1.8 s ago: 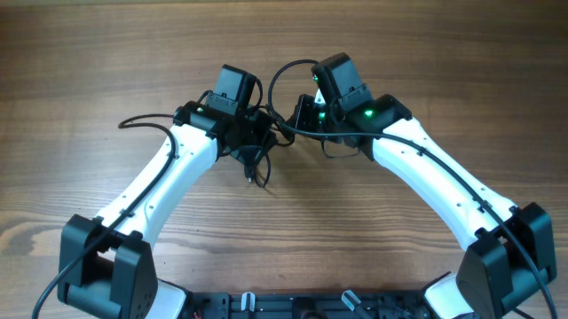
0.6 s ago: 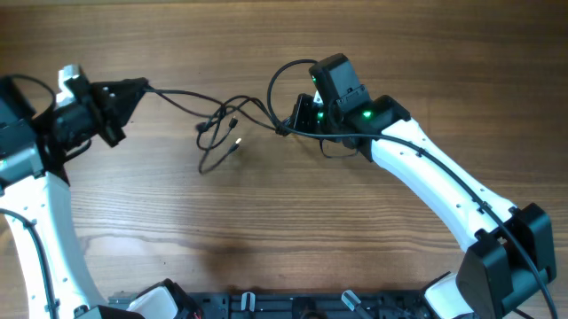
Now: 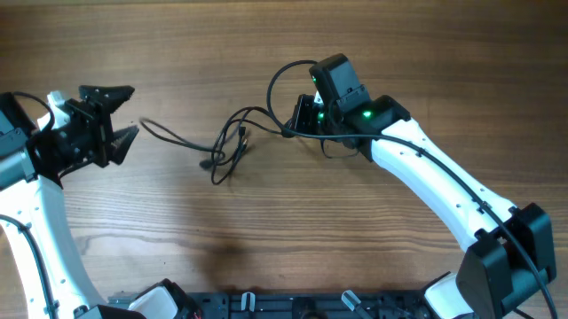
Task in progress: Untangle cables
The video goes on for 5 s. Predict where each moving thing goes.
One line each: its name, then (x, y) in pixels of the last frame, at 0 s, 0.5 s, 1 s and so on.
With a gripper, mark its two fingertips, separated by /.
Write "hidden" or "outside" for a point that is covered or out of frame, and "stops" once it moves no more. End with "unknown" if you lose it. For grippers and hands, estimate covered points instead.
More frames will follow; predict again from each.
long black cable: (229, 138) (239, 119) (246, 107) (254, 109) (250, 107) (243, 104) (238, 101) (239, 101) (239, 101) (238, 103) (236, 108)
bundled black cable: (277, 131) (279, 125) (282, 113) (286, 111) (284, 117) (280, 125) (277, 131) (278, 132) (278, 132) (280, 133) (282, 136)
robot's left gripper: (136, 128)/(132, 91) (144, 143)/(156, 102) (203, 140)/(229, 111) (259, 124)/(271, 115) (254, 135)/(266, 125) (217, 151)/(225, 144) (208, 133)/(221, 121) (237, 142)/(254, 127) (239, 149)/(255, 132) (252, 149)/(268, 132) (256, 160)/(272, 144)
robot's right gripper: (294, 119)/(296, 119) (279, 117)/(307, 127) (300, 111)/(316, 117) (311, 99)/(318, 102) (294, 124)/(301, 127) (267, 148)/(274, 151) (283, 125)/(295, 130) (296, 115)/(311, 124) (295, 121)/(309, 130) stops

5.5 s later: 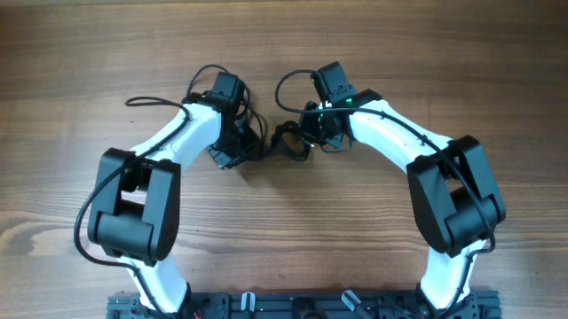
long black cable: (235, 113) (225, 117) (225, 117) (236, 111) (244, 106) (243, 106) (243, 117) (244, 122) (244, 122) (252, 113) (267, 99)
bundled black cable: (280, 139) (262, 142) (260, 142) (274, 132) (285, 126) (283, 131) (265, 163) (258, 180) (259, 180) (266, 173) (276, 162)
robot's left gripper: (242, 159)/(245, 157) (220, 160)/(221, 159) (220, 155)/(221, 155) (234, 148)/(236, 147) (246, 129)/(279, 118) (199, 110)/(231, 87) (188, 126)/(222, 99) (175, 137)/(211, 111) stops
robot's right gripper: (304, 133)/(305, 133) (299, 133)/(314, 138) (275, 135)/(293, 134) (275, 134)/(293, 129) (303, 92)/(318, 93) (276, 101)/(288, 101) (269, 155)/(281, 159) (253, 143)/(260, 144) (257, 139)/(265, 140) (257, 133)/(268, 133) (284, 104)/(284, 104)

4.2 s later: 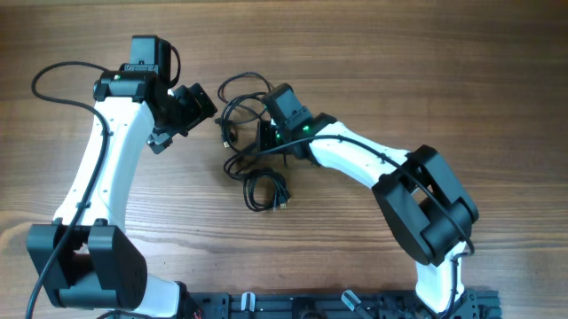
long black cable: (243, 122) (258, 108) (273, 93) (288, 78) (285, 77) (284, 76) (282, 104) (283, 111) (284, 109) (297, 91) (303, 81)
bundled black cable: (260, 180) (270, 169) (280, 158) (289, 147) (286, 146) (289, 145) (282, 159) (281, 160) (282, 159) (277, 124) (265, 100)
robot's left gripper: (172, 139)/(208, 113) (172, 139)/(208, 113) (184, 137)/(220, 112) (228, 118)/(257, 105) (266, 120)/(285, 126) (273, 123)/(273, 123) (272, 123)/(272, 123) (272, 123)/(272, 123) (272, 123)/(272, 123) (216, 95)/(216, 95) (143, 98)/(143, 98)
robot's right gripper: (257, 137)/(268, 137) (262, 133)/(262, 133) (302, 61)/(303, 61) (302, 62)/(302, 62) (299, 65)/(299, 65) (298, 66)/(298, 66) (302, 80)/(317, 83) (302, 112)/(319, 117) (283, 112)/(289, 113) (366, 68)/(367, 68) (462, 69)/(462, 69)

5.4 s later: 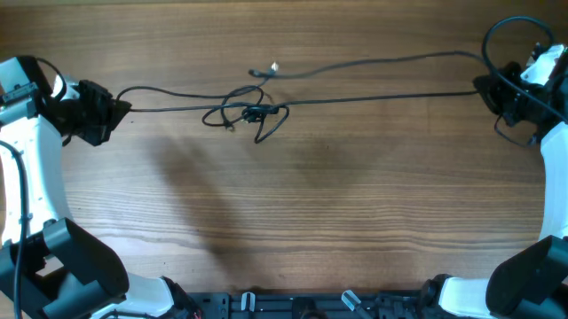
long black cable: (297, 90) (294, 111) (291, 121) (284, 128) (281, 131) stops
bundled black cable: (249, 112) (241, 124) (237, 133) (228, 139) (226, 140) stops
robot's left gripper: (125, 108)/(125, 108) (112, 128)/(113, 128) (108, 142)/(108, 142) (114, 155)/(115, 154) (117, 172)/(129, 134) (89, 135)/(101, 93) (152, 136)/(174, 103) (180, 170)/(209, 144) (186, 164)/(203, 149) (188, 159)/(209, 141) (190, 153)/(213, 134)
robot's right gripper: (481, 83)/(481, 83) (482, 102)/(482, 102) (492, 114)/(492, 115) (512, 115)/(527, 132) (485, 103)/(505, 127) (394, 96)/(418, 110) (308, 109)/(334, 115) (272, 114)/(299, 116) (251, 115)/(275, 117) (239, 121)/(263, 127) (230, 126)/(254, 132)

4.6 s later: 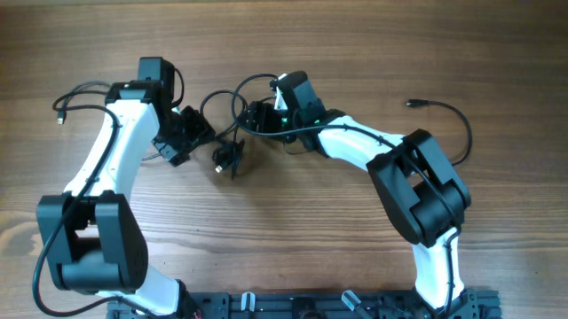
long black cable: (280, 131) (280, 131) (280, 131) (285, 130) (289, 129) (292, 129) (295, 129) (294, 130) (293, 130) (296, 131) (299, 131)
bundled black cable: (225, 140) (225, 143) (225, 146) (221, 153) (221, 158) (225, 158) (230, 158) (246, 146) (261, 135) (276, 133) (290, 134)
robot's left gripper: (191, 155)/(212, 138) (190, 153)/(212, 134) (193, 166)/(212, 151) (200, 161)/(206, 156) (202, 158)/(203, 157) (208, 156)/(208, 156) (215, 154)/(215, 154) (196, 145)/(197, 144) (181, 146)/(181, 146) (158, 168)/(168, 138) (167, 169)/(186, 133)
robot's right gripper: (236, 122)/(260, 128) (230, 124)/(255, 130) (230, 119)/(251, 123) (240, 135)/(250, 139) (229, 142)/(241, 150) (225, 145)/(235, 154) (237, 147)/(238, 147) (290, 126)/(291, 126) (327, 124)/(328, 124) (355, 118)/(355, 118) (338, 109)/(357, 122)

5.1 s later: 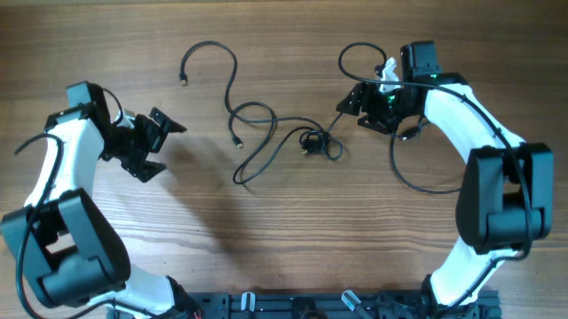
bundled black cable: (293, 134) (293, 134) (293, 134) (293, 134) (294, 133) (295, 133) (295, 135) (294, 140) (293, 145) (294, 147) (283, 151)
robot's left gripper: (166, 165)/(184, 129) (201, 140)/(201, 140) (254, 152)/(254, 152) (268, 150)/(269, 150) (266, 142)/(266, 142) (262, 161)/(270, 158) (263, 159)/(269, 158) (249, 156)/(254, 154) (278, 151)/(280, 151) (292, 149)/(297, 148) (290, 142)/(291, 142)
robot's right gripper: (338, 108)/(358, 121) (337, 129)/(343, 132) (324, 145)/(324, 145) (314, 136)/(317, 137) (322, 117)/(323, 117) (330, 109)/(331, 109) (315, 124)/(315, 125) (316, 125)/(318, 125) (327, 117)/(329, 118) (335, 130)/(336, 130) (323, 157)/(324, 157)

